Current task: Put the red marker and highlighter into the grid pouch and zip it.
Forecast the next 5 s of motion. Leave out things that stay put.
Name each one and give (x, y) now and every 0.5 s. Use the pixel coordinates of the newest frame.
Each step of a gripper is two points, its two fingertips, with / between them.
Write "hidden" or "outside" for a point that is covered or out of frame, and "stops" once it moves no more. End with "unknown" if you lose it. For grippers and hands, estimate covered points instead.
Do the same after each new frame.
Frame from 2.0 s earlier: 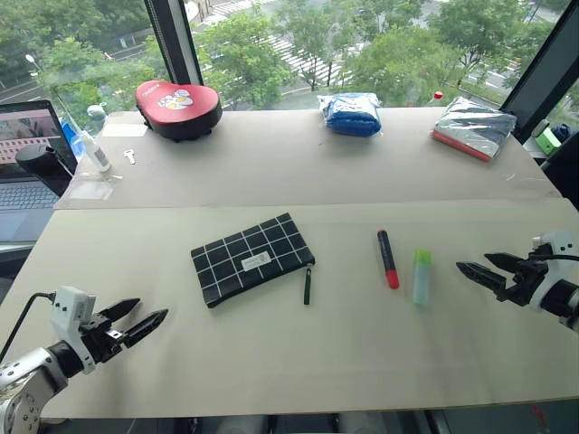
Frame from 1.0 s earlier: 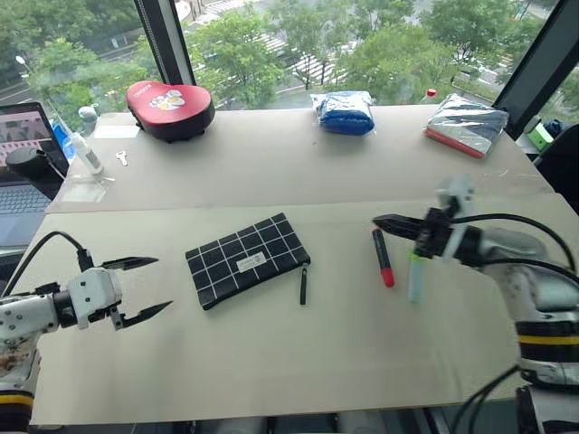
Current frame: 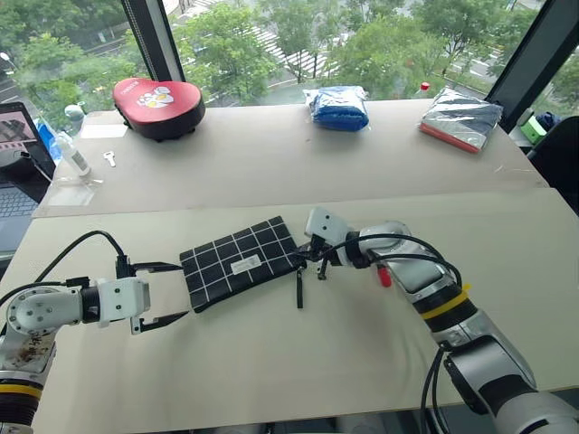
black grid pouch: (243, 263) (244, 262) (245, 263) (247, 262) (249, 260) (250, 258) (253, 252) (261, 237) (271, 221) (273, 220) (275, 218)
left gripper: (183, 268)/(189, 312) (185, 272)/(189, 316) (186, 273)/(192, 316) (199, 265)/(206, 305) (209, 258)/(217, 296) (223, 275)/(227, 291) (230, 277)/(229, 283) (237, 256)/(236, 261) (245, 230)/(244, 235) (249, 230)/(248, 236) (250, 229)/(250, 234)
right gripper: (287, 255)/(290, 252) (286, 259)/(289, 256) (289, 264)/(291, 260) (292, 264)/(294, 260) (293, 264)/(296, 260) (293, 264)/(296, 260) (293, 246)/(301, 238) (300, 222)/(317, 207) (307, 227)/(326, 214) (302, 229)/(320, 218) (304, 224)/(311, 219)

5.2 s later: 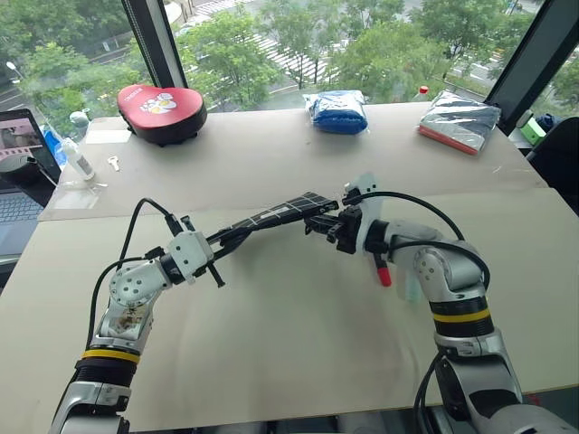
black grid pouch: (275, 217) (278, 221) (285, 221) (287, 220) (288, 222) (289, 226) (289, 234) (293, 232) (296, 229) stops
green highlighter: (419, 276) (419, 276) hidden hidden (419, 276) (419, 276) (419, 276) (421, 276) (425, 276) (422, 252) (417, 193)
left gripper: (251, 229)/(251, 233) (252, 228)/(252, 234) (255, 226)/(255, 231) (259, 226)/(259, 231) (263, 226)/(263, 231) (266, 235)/(266, 239) (269, 254)/(268, 258) (272, 250)/(271, 255) (273, 241)/(272, 246) (271, 235)/(271, 240) (271, 233)/(271, 239)
right gripper: (304, 222)/(307, 219) (275, 234)/(278, 231) (248, 242)/(251, 239) (251, 244)/(260, 222) (294, 231)/(301, 204) (355, 233)/(371, 213) (407, 254)/(434, 243) (409, 273)/(437, 265) (411, 278)/(431, 269) (411, 254)/(420, 248) (405, 197)/(419, 189)

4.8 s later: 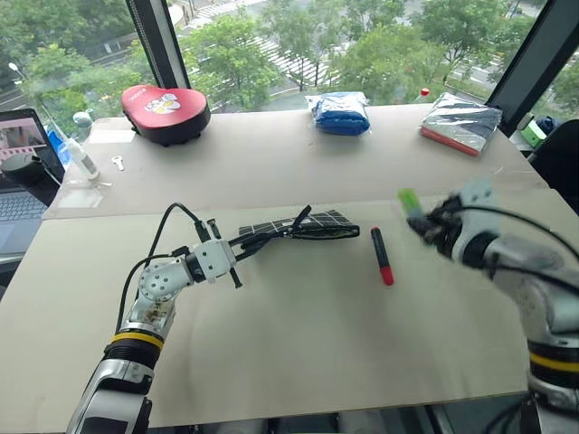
red and black marker: (385, 259) (385, 259) (385, 259) (385, 259) (385, 259) (385, 259) (385, 259) (385, 259) (385, 259) (387, 259) (400, 243)
green highlighter: (419, 218) (396, 209) (360, 236) (348, 235) hidden hidden hidden hidden hidden hidden hidden
right gripper: (407, 222)/(417, 216) (386, 215)/(397, 204) (356, 244)/(361, 229) (346, 243)/(349, 230) (303, 238)/(306, 226) (308, 238)/(321, 214) (336, 236)/(352, 215) (365, 235)/(384, 216) (374, 258)/(390, 240) (375, 259)/(384, 249) (393, 243)/(398, 238)

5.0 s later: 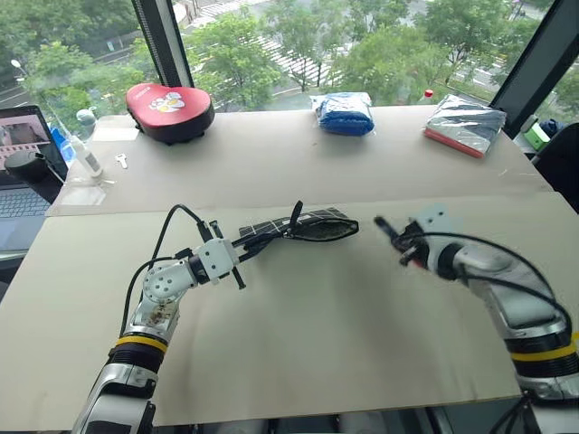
red and black marker: (400, 243) (377, 207) (343, 231) (324, 232) hidden hidden hidden hidden hidden hidden hidden
right gripper: (393, 243)/(398, 238) (364, 209)/(368, 201) (323, 232)/(325, 226) (304, 237)/(306, 226) (315, 238)/(320, 215) (327, 252)/(328, 223) (305, 238)/(311, 218) (284, 223)/(293, 213) (280, 228)/(291, 216) (284, 228)/(288, 224) (346, 217)/(350, 213)

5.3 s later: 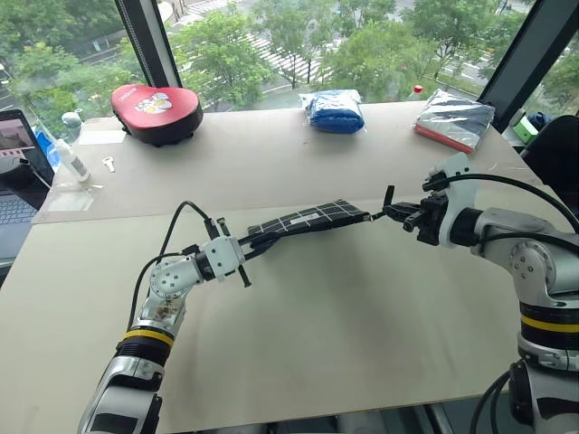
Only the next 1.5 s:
black grid pouch: (308, 222) (315, 234) (322, 246) (326, 254)
left gripper: (280, 233)/(279, 239) (287, 240)/(288, 254) (297, 249)/(300, 273) (299, 250)/(307, 288)
right gripper: (383, 210)/(387, 206) (391, 235)/(399, 228) (402, 262)/(414, 251) (409, 278)/(424, 265)

